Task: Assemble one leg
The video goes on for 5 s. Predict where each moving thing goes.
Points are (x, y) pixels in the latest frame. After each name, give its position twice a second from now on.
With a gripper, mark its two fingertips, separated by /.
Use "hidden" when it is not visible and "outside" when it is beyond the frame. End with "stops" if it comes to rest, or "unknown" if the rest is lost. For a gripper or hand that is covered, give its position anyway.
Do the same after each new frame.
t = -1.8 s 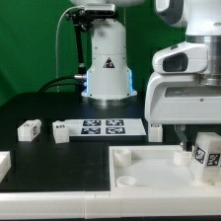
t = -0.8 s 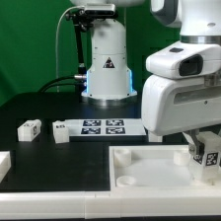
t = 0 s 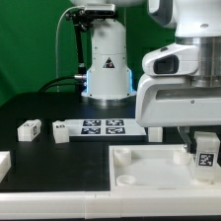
gripper: (196, 152)/(217, 151) (194, 150)/(213, 154) (190, 147)/outside (186, 149)/outside (186, 154)/outside (189, 157)/outside (198, 154)/(213, 150) (195, 153)/(215, 152) (193, 151)/(212, 156) (185, 148)/(219, 159) (183, 153)/outside

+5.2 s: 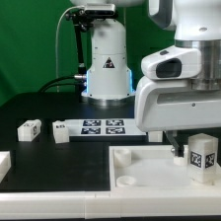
gripper: (183, 155)/outside (186, 158)/outside (192, 157)/(214, 151) (194, 155)/(213, 153) (192, 153)/(212, 157) (195, 152)/(208, 159) (188, 149)/(219, 162) (184, 152)/outside (184, 157)/outside (185, 158)/outside (194, 155)/(214, 154)

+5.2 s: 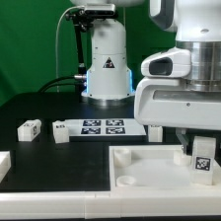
gripper: (194, 154)/(214, 156) (195, 152)/(211, 159) (197, 152)/(210, 159) (183, 151)/outside (182, 156)/outside (183, 159)/outside (193, 157)/(210, 154) (193, 155)/(213, 157) (196, 153)/(212, 159) (199, 152)/(209, 160) (190, 149)/outside

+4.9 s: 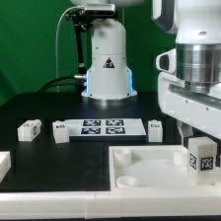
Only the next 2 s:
gripper: (193, 149)/(218, 164) (188, 151)/outside (184, 156)/outside (188, 158)/outside (195, 157)/(214, 155)

